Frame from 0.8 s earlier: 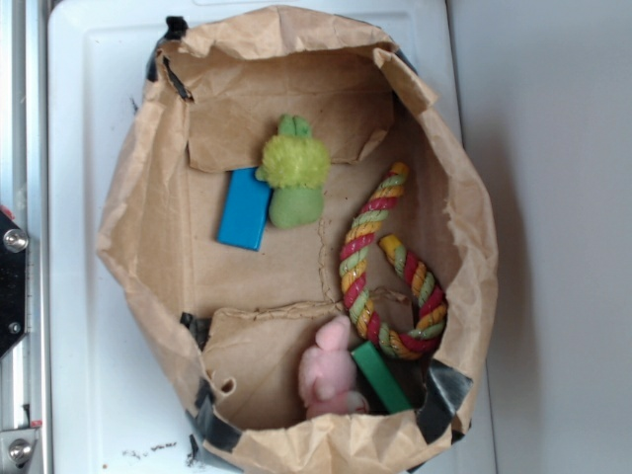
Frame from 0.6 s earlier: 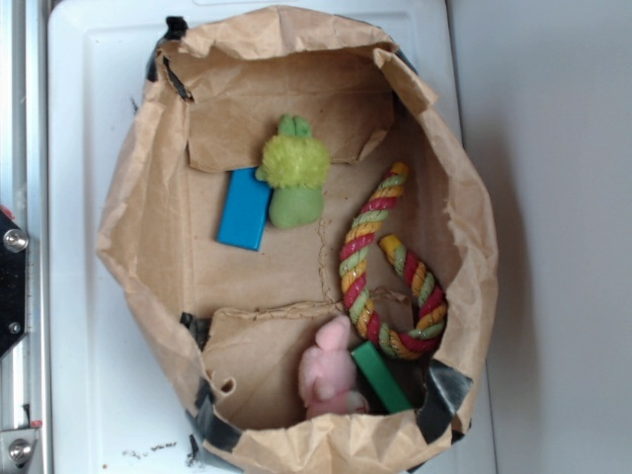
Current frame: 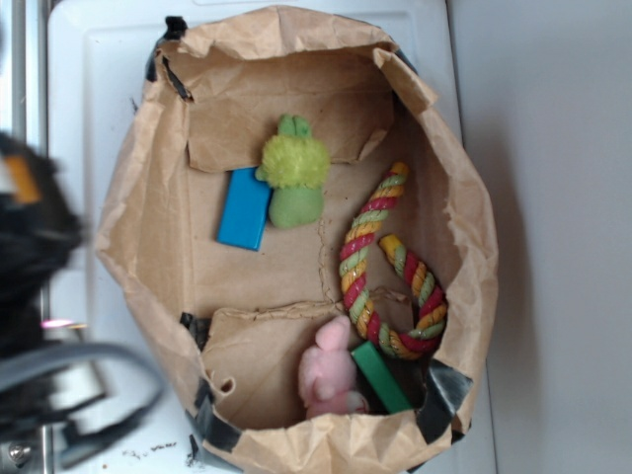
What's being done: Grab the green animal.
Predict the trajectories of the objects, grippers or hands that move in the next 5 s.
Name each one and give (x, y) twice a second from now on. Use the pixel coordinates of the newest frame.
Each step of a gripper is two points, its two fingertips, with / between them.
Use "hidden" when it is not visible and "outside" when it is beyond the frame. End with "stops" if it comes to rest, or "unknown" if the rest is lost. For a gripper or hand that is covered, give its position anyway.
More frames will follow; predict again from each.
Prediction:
robot gripper: outside outside (209, 253)/(326, 253) (232, 210)/(346, 211) (206, 188)/(318, 193) (214, 190)/(325, 195) (222, 193)/(331, 198) (272, 201)/(368, 210) (278, 202)/(369, 216) (262, 175)/(347, 188) (259, 164)/(337, 175)

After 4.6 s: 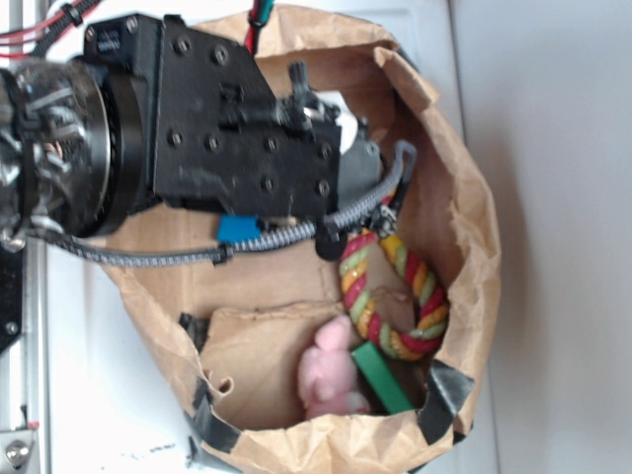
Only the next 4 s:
green plush animal: hidden hidden hidden (294, 174) (290, 178) (285, 184) (274, 191) (239, 189) (235, 188)
robot gripper: (257, 166)/(341, 178) (259, 163)/(335, 175) (262, 161)/(330, 172) (264, 158)/(325, 169) (263, 161)/(320, 172) (260, 165)/(315, 177) (249, 170)/(306, 184) (222, 159)/(275, 196) (221, 155)/(271, 199)

